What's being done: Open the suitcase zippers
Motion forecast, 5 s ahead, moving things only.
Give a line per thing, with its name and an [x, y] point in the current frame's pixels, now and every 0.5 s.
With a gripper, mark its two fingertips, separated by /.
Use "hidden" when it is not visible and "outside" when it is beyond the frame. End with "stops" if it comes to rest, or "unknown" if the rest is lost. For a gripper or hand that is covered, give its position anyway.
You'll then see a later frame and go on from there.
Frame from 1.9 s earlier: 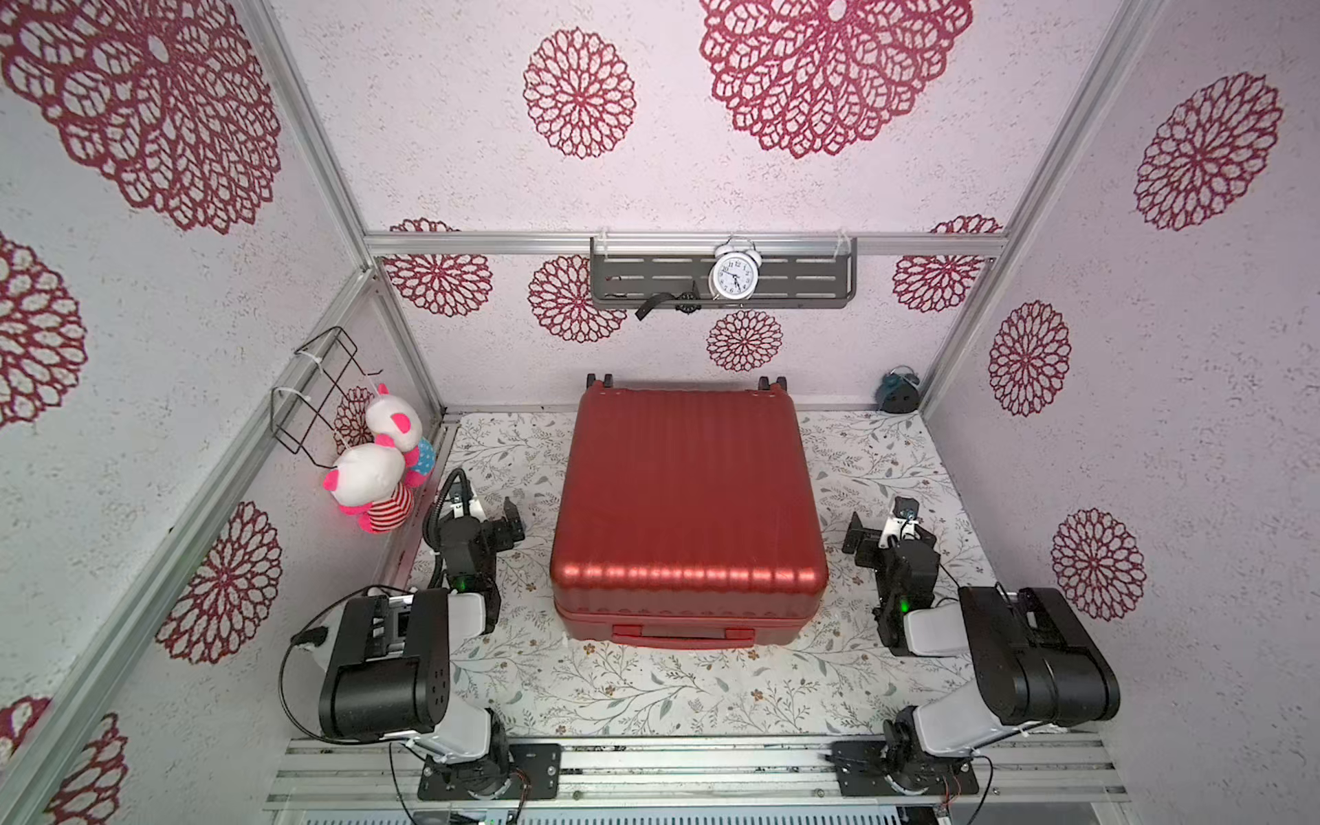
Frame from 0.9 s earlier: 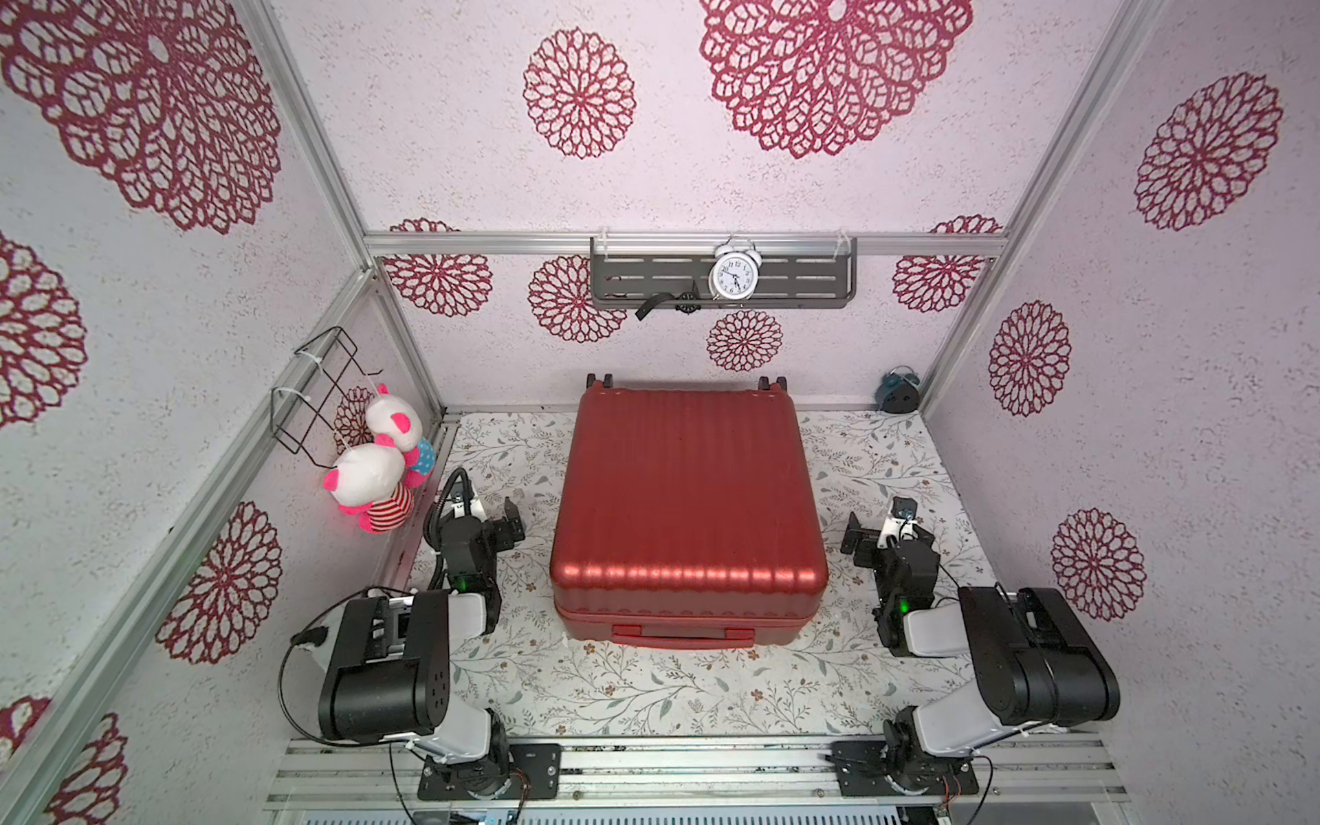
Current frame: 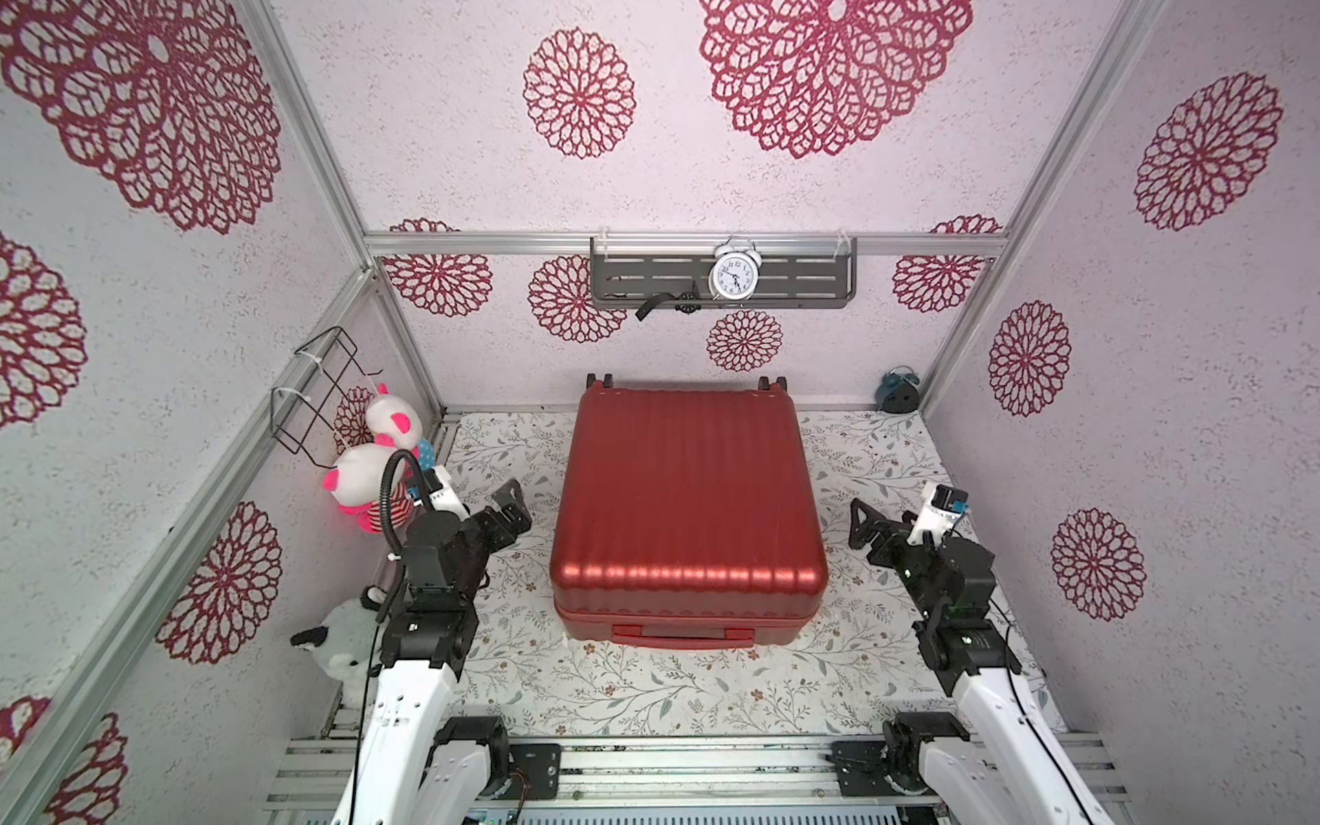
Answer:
red hard-shell suitcase: [689, 518] [689, 518] [689, 518] [689, 513] [688, 488] [677, 468] [668, 460] stops
robot's left gripper: [468, 507]/[516, 483] [495, 563]/[529, 533] [525, 605]/[558, 579] [571, 614]/[604, 595] [579, 575]/[615, 558] [573, 551]/[611, 533] [571, 564]/[609, 545] [599, 575]/[638, 560] [603, 575]/[643, 561] [608, 578]/[648, 565] [611, 580]/[652, 567]
robot's right gripper: [856, 502]/[905, 513] [846, 549]/[886, 554] [827, 583]/[859, 580] [812, 582]/[833, 579] [782, 572]/[805, 572] [754, 539]/[782, 536] [762, 553]/[798, 548] [780, 555]/[802, 551] [771, 549]/[785, 543] [768, 551]/[777, 544] [764, 556]/[772, 548]

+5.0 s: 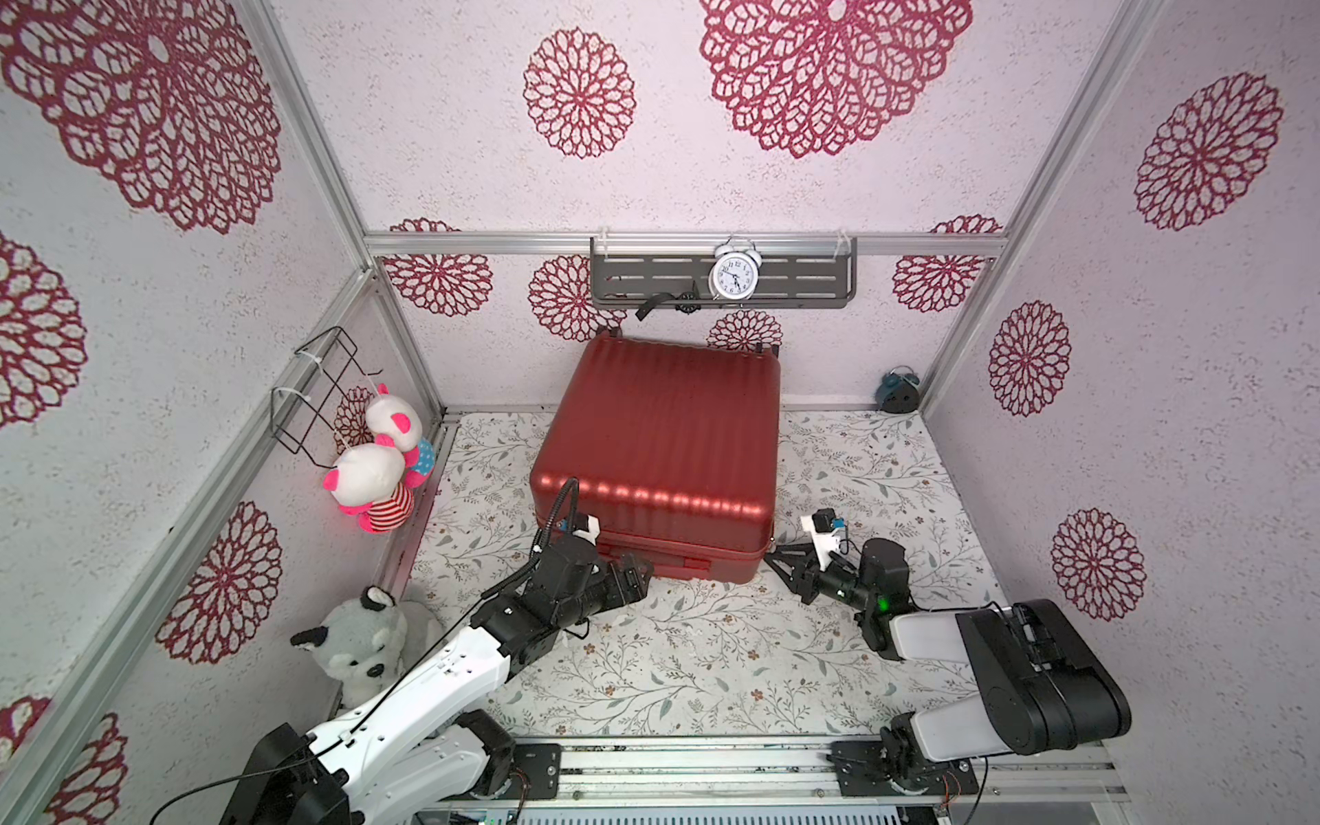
robot's left gripper: [611, 580]/[652, 567] [611, 580]/[653, 567] [615, 577]/[656, 564] [619, 576]/[661, 563] [621, 575]/[663, 563] [630, 568]/[671, 556] [638, 571]/[680, 560] [642, 567]/[684, 557] [615, 551]/[661, 542] [517, 495]/[572, 474] [478, 465]/[522, 434]
robot's right gripper: [764, 556]/[772, 548] [762, 557]/[765, 554] [762, 557]/[772, 548] [763, 550]/[770, 545] [763, 548]/[764, 547] [764, 555]/[766, 554] [762, 570]/[763, 569] [750, 583]/[752, 581] [737, 593]/[738, 592] stops

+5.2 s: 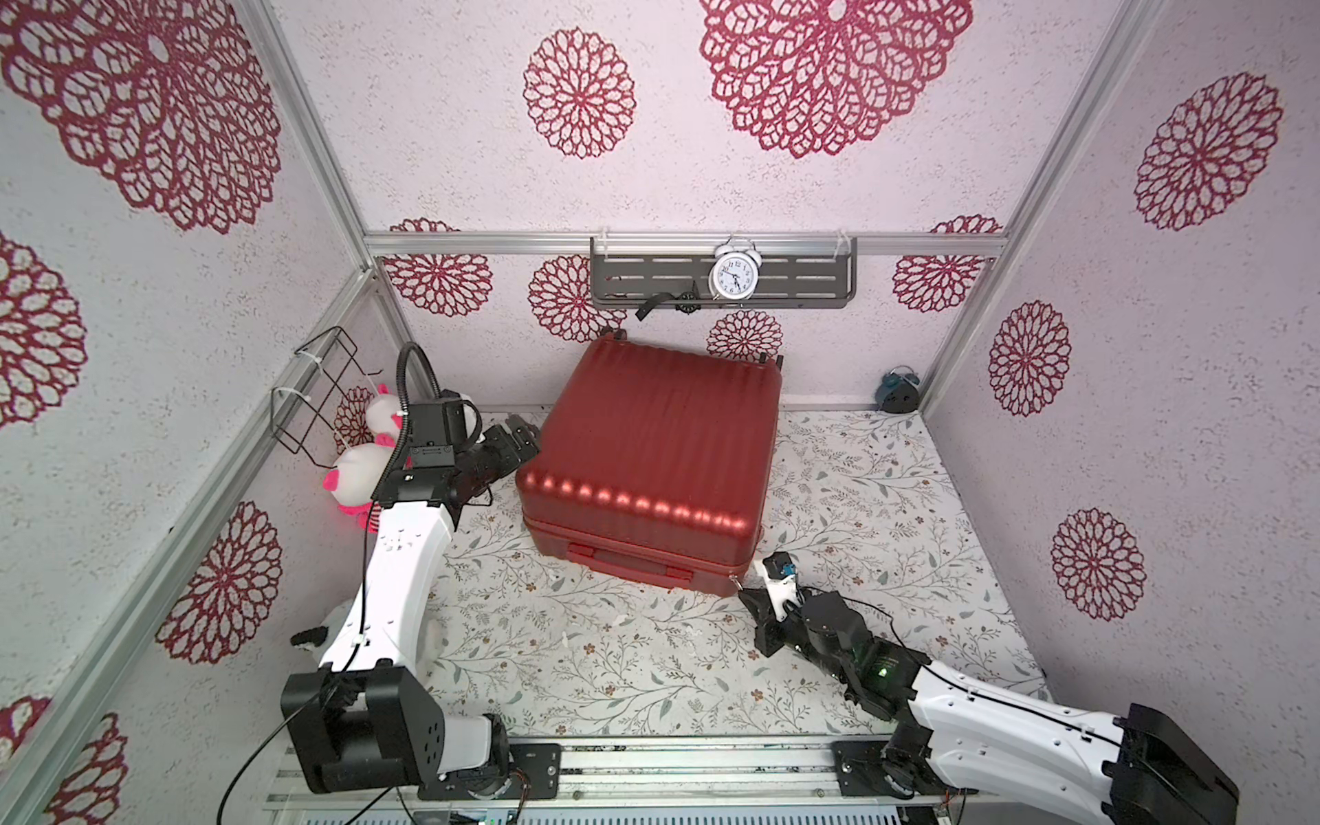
red hard-shell suitcase: [658, 468] [661, 468] [674, 473] [694, 481] [722, 484] [751, 481] [772, 476] stops
robot's left gripper: [498, 462]/[539, 432] [531, 468]/[569, 443] [548, 489]/[590, 470] [572, 510]/[617, 493] [615, 525]/[661, 513] [655, 528]/[702, 518] [697, 535]/[744, 531] [712, 546]/[759, 546] [716, 552]/[764, 556] stops

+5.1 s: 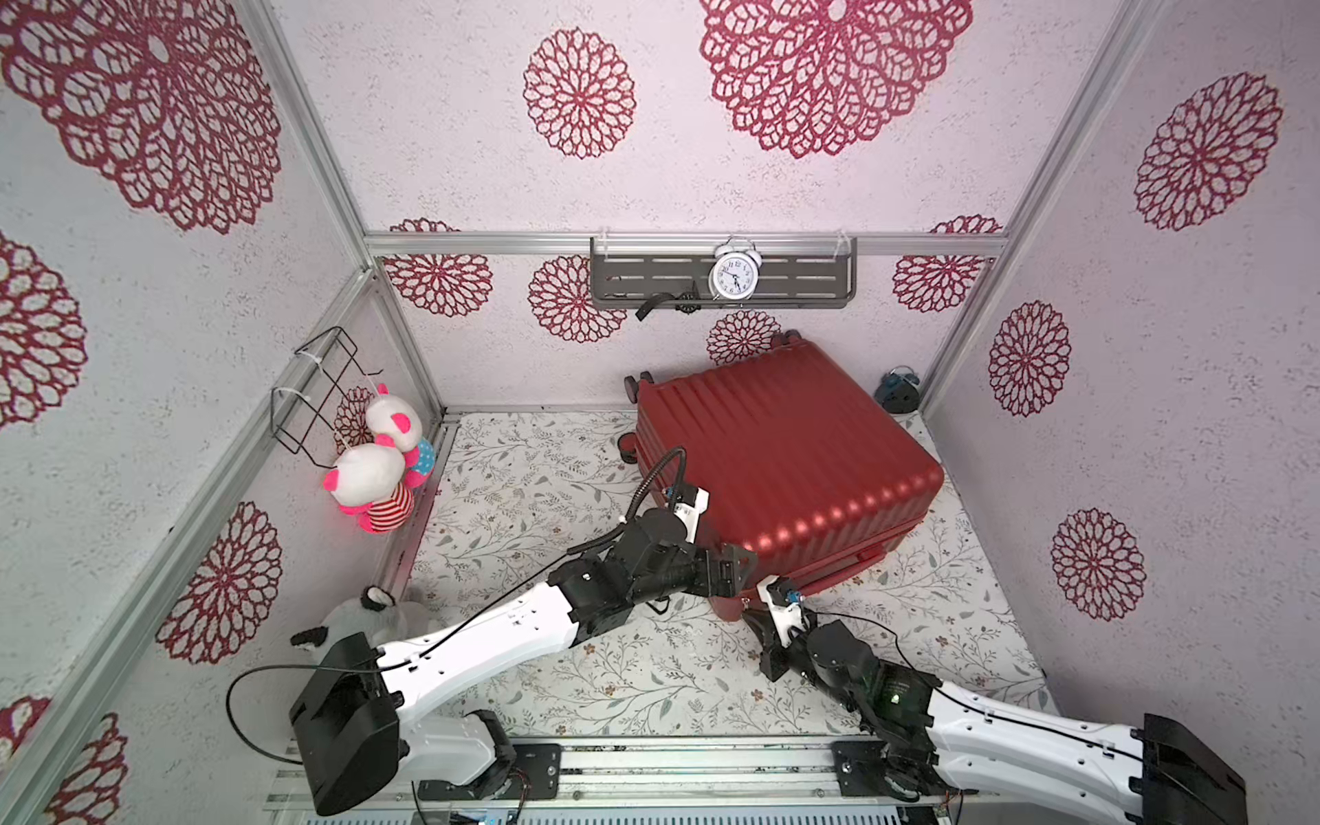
red hard-shell suitcase: [782, 476] [782, 476] [782, 476] [782, 476] [782, 476] [782, 476] [781, 476] [772, 478] [748, 480] [730, 481] [722, 483]
robot's left gripper: [707, 552]/[755, 559] [617, 507]/[663, 497] [571, 453]/[603, 426] [602, 406]/[619, 375] [624, 403]/[632, 370] [634, 394]/[639, 362] [639, 388]/[642, 365] [621, 399]/[623, 379] [581, 424]/[582, 404] [571, 430]/[571, 413] [560, 438]/[560, 421]

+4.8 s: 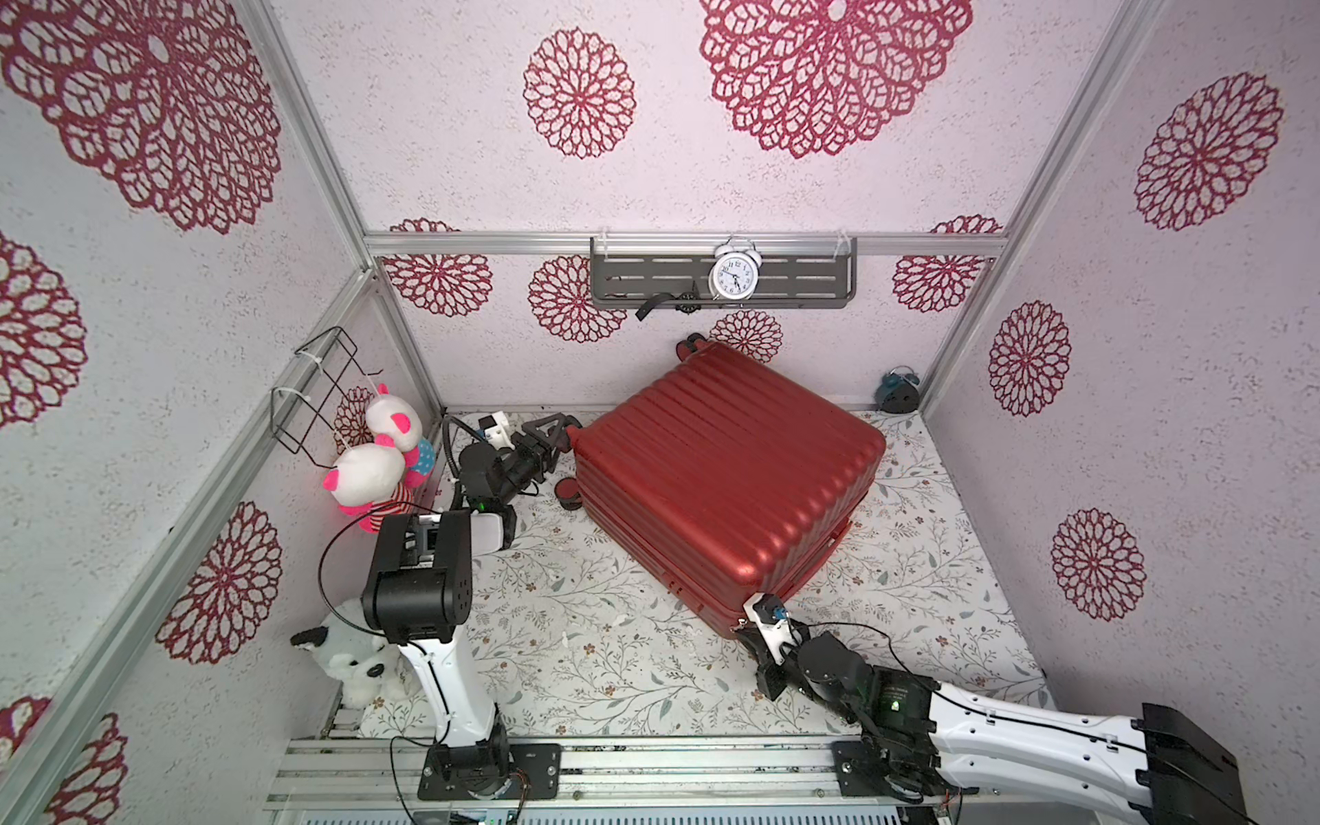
red hard-shell suitcase: [724, 483] [720, 483] [718, 483] [721, 475] [711, 462] [691, 448] stops
robot's left gripper: [564, 436]/[564, 418] [558, 441]/[559, 424] [557, 458]/[558, 442] [562, 483]/[564, 468] [555, 476]/[557, 460] [542, 464]/[544, 447] stops
robot's right gripper: [736, 635]/[738, 633] [721, 636]/[723, 634] [723, 640]/[725, 639] [748, 612]/[750, 611] [735, 592]/[736, 591] [728, 572]/[746, 562] [755, 572]/[797, 562] [784, 563]/[797, 564] [773, 557]/[782, 557] stops

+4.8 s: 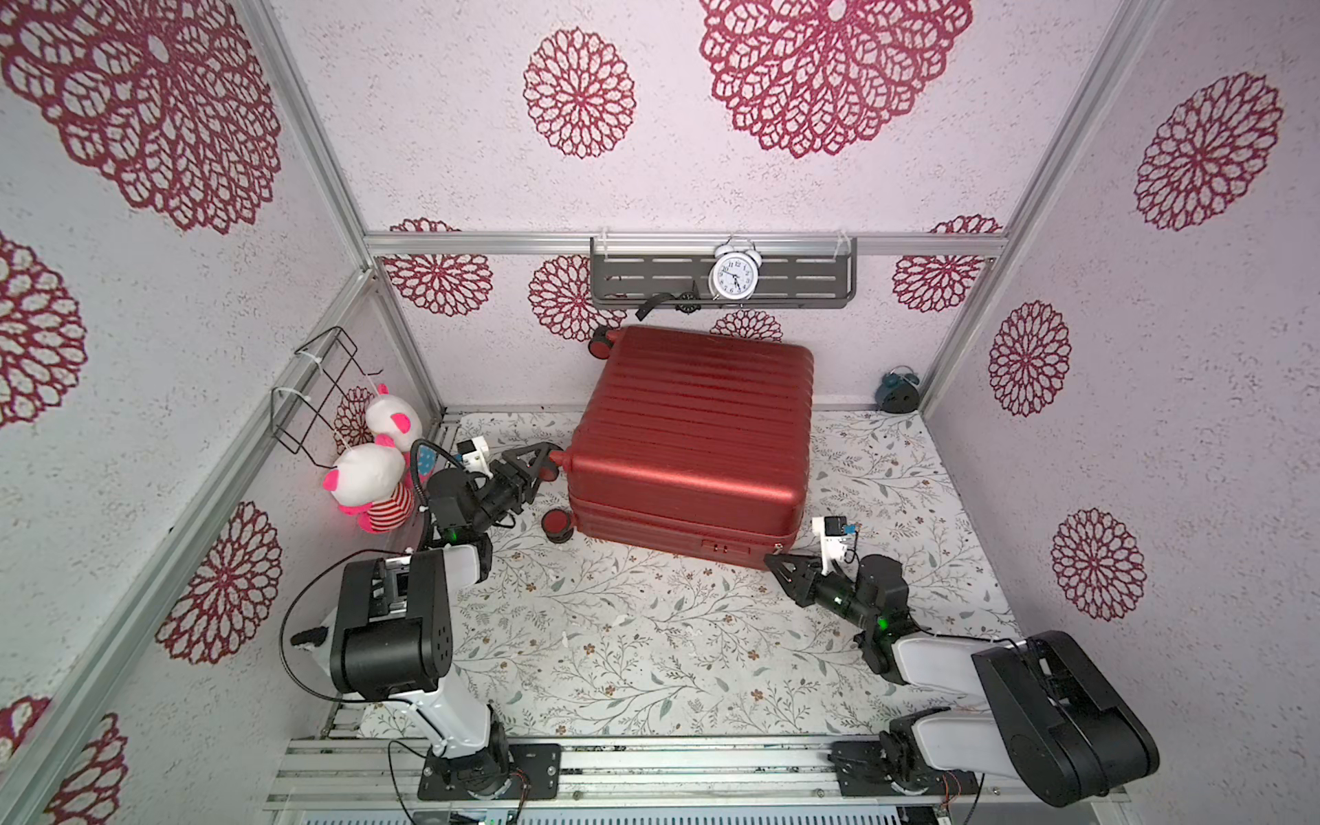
red hard-shell suitcase: [691, 448] [691, 448] [691, 448] [691, 448] [691, 450] [691, 451] [703, 455] [723, 459] [743, 464] [767, 464] [783, 464]
robot's left gripper: [542, 464]/[543, 447] [542, 464]/[543, 447] [542, 464]/[543, 447] [541, 464]/[542, 447] [542, 466]/[544, 448] [541, 472]/[545, 453] [543, 479]/[549, 460] [567, 497]/[577, 478] [598, 509]/[610, 492] [627, 518]/[641, 503] [649, 522]/[664, 509]
robot's right gripper: [767, 556]/[775, 555] [768, 557]/[774, 557] [770, 556]/[771, 556] [770, 566]/[771, 566] [768, 573]/[770, 572] [755, 574]/[757, 574] [738, 573]/[740, 572] [739, 573]/[740, 572] [731, 574]/[733, 573] [721, 579]/[723, 578] [707, 581]/[709, 580]

